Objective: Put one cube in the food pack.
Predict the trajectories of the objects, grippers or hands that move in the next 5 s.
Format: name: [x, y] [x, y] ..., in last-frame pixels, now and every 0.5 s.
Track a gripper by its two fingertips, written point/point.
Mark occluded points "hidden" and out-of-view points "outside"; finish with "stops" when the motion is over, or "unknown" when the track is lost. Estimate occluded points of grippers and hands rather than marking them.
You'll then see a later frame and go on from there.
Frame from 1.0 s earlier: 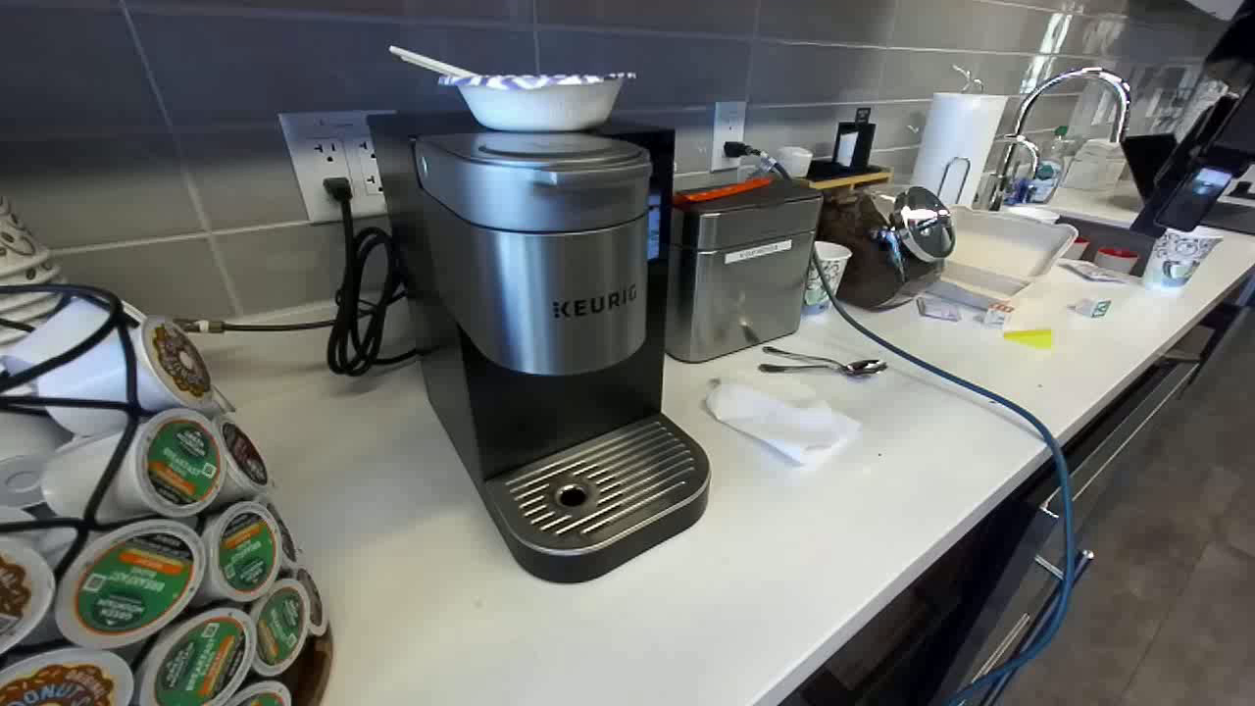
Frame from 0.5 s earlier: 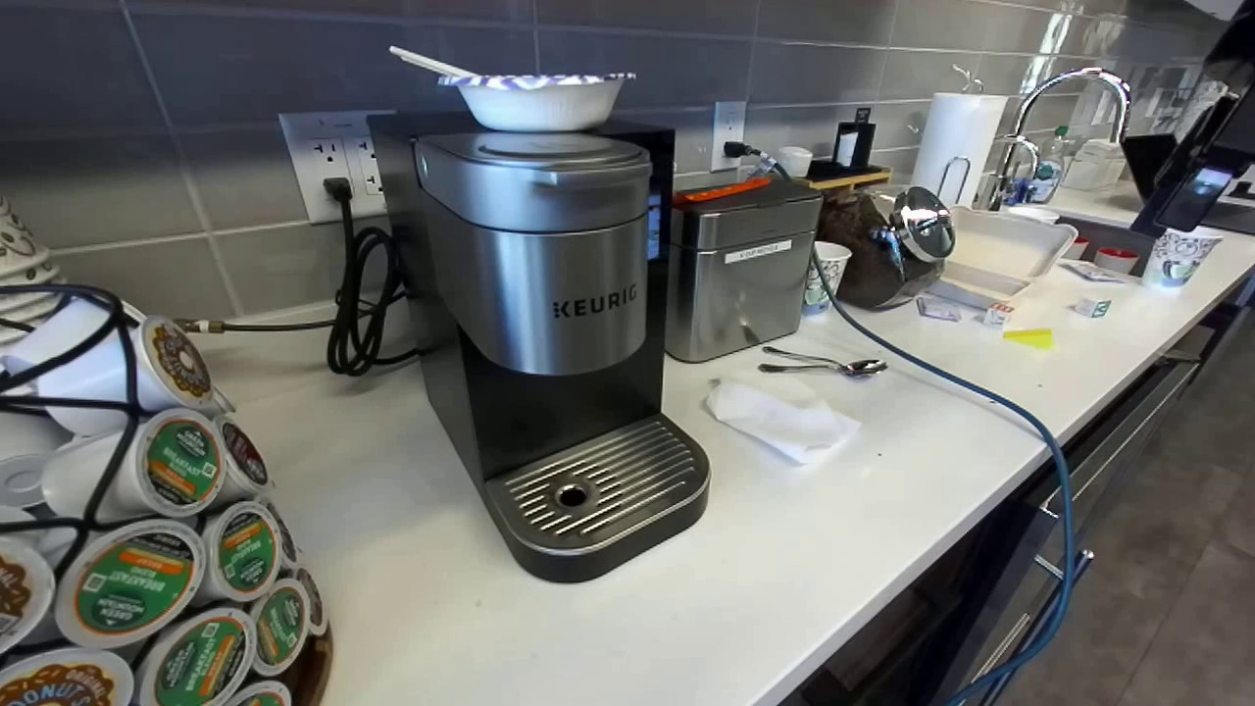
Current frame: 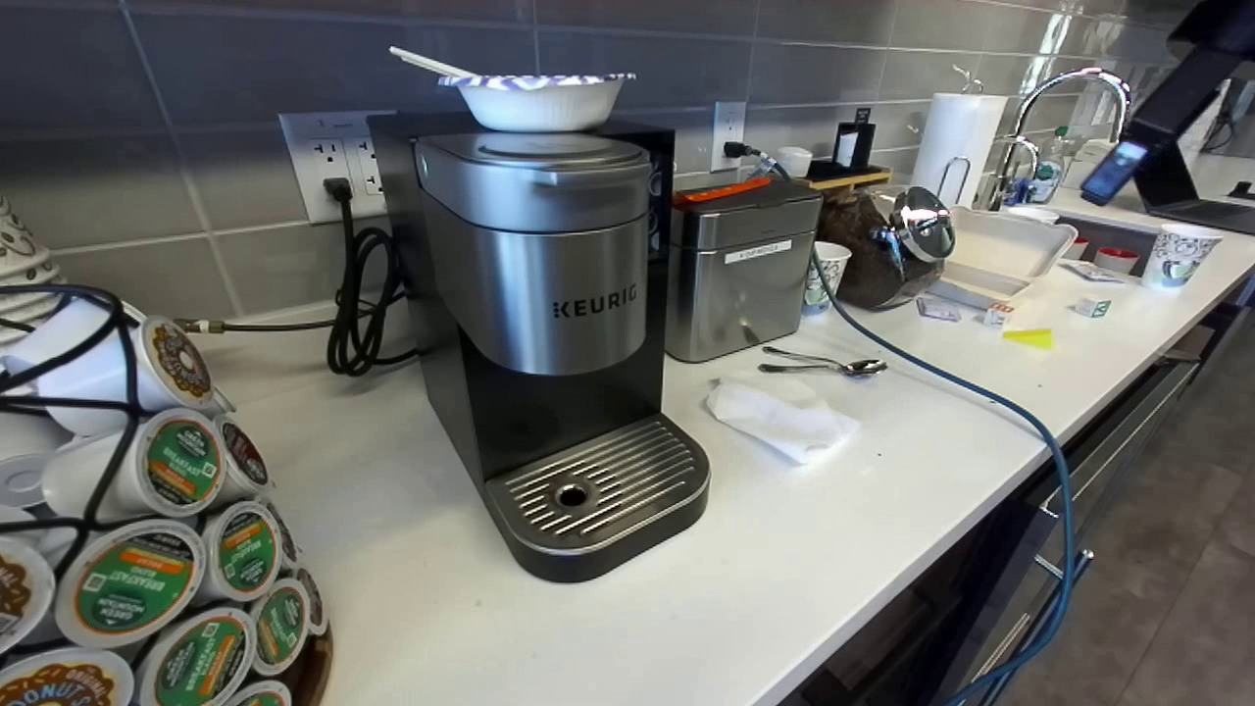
gripper: [1088, 202]/[1090, 197] [987, 154]/[953, 162] [1070, 168]/[1026, 191] [1073, 173]/[1030, 200] [1096, 251]/[1056, 281] [1085, 280]/[1050, 299] [1072, 277]/[1037, 291] [1069, 278]/[1035, 292] [1059, 289]/[1025, 304] [1030, 298]/[991, 310] [1022, 299]/[980, 310]

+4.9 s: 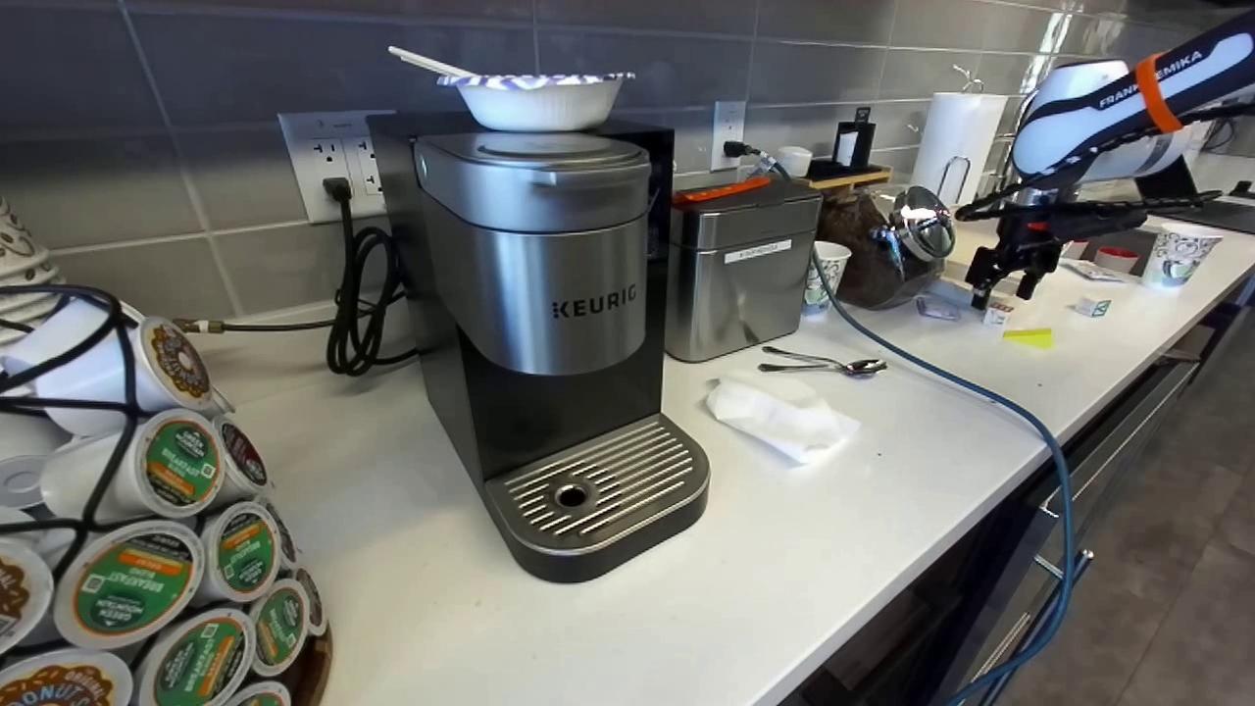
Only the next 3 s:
small white cube with orange markings: [998, 314] [999, 313] [1010, 308] [1003, 283] [995, 258] [988, 257] [975, 273]
gripper: [1022, 297]/[981, 308] [1018, 312]/[983, 320] [1017, 306]/[1001, 310] [1044, 245]/[1027, 248] [999, 255]/[982, 257] [992, 259]/[974, 260] [1010, 246]/[976, 247]

